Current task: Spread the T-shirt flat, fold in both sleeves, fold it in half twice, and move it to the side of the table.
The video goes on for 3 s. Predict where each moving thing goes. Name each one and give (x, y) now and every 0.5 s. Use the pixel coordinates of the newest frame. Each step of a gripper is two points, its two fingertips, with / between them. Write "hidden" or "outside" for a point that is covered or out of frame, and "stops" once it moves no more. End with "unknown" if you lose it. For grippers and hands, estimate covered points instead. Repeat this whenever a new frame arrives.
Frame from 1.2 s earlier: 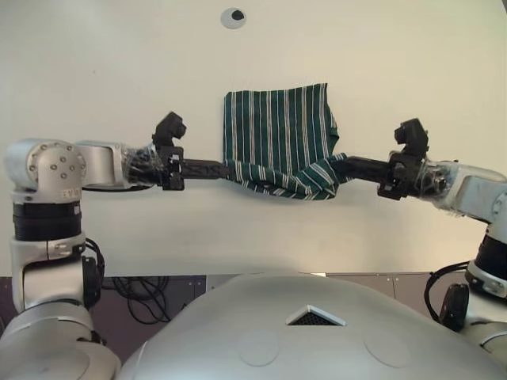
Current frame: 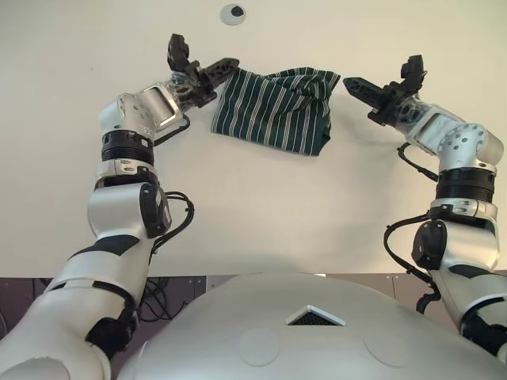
green striped T-shirt: (277, 109) (277, 109) (279, 107) (277, 103) (286, 92) (312, 70) (406, 63)
left gripper: (238, 61)/(234, 67) (243, 76)/(251, 87) (254, 105)/(261, 115) (255, 90)/(264, 99) (230, 56)/(243, 63) (167, 13)/(185, 14) (185, 20)/(202, 22)
right gripper: (346, 86)/(344, 80) (314, 96)/(323, 80) (307, 91)/(313, 79) (311, 81)/(318, 66) (313, 77)/(321, 60) (312, 82)/(320, 73) (416, 30)/(431, 28)

